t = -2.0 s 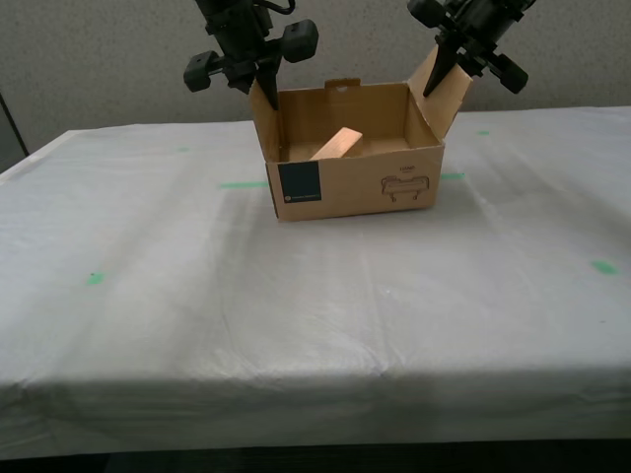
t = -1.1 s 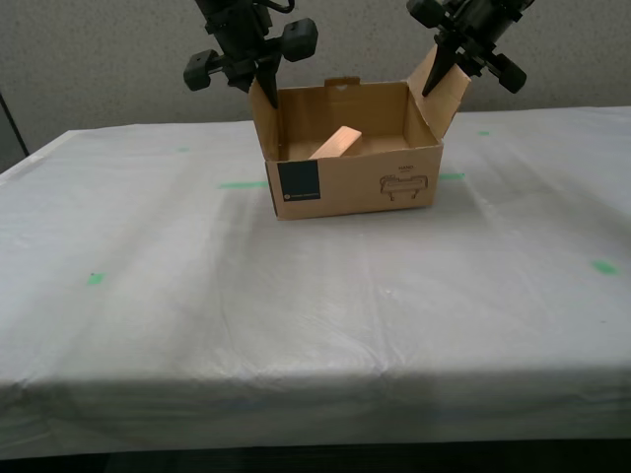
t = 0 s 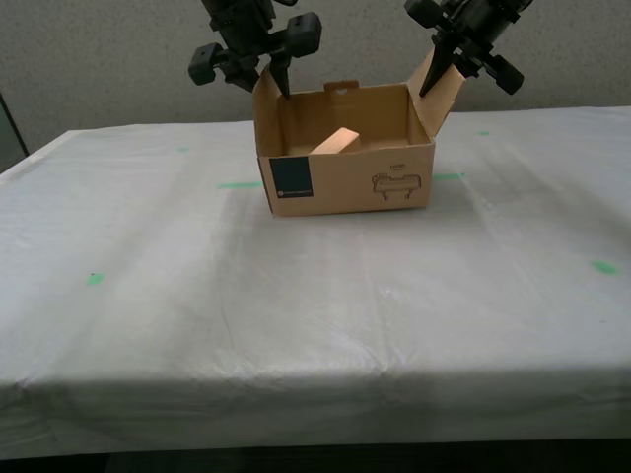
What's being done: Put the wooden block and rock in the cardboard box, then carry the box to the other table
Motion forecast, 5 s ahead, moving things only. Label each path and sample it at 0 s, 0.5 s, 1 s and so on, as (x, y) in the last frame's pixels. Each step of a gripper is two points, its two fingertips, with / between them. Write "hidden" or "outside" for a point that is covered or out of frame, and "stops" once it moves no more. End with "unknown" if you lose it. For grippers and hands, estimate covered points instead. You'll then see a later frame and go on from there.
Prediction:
left gripper: (272, 103)/(288, 100) (257, 107)/(302, 97) (251, 108)/(305, 97) (251, 111)/(301, 100) (251, 111)/(300, 98) (251, 111)/(299, 96) (225, 78)/(277, 63) (191, 36)/(250, 23) (172, 36)/(235, 20) (171, 80)/(233, 69) (170, 90)/(232, 78)
right gripper: (420, 97)/(424, 99) (413, 91)/(430, 103) (397, 80)/(444, 112) (396, 77)/(443, 111) (393, 70)/(439, 104) (390, 63)/(436, 97) outside outside outside (455, 5)/(506, 29) (459, 12)/(512, 43)

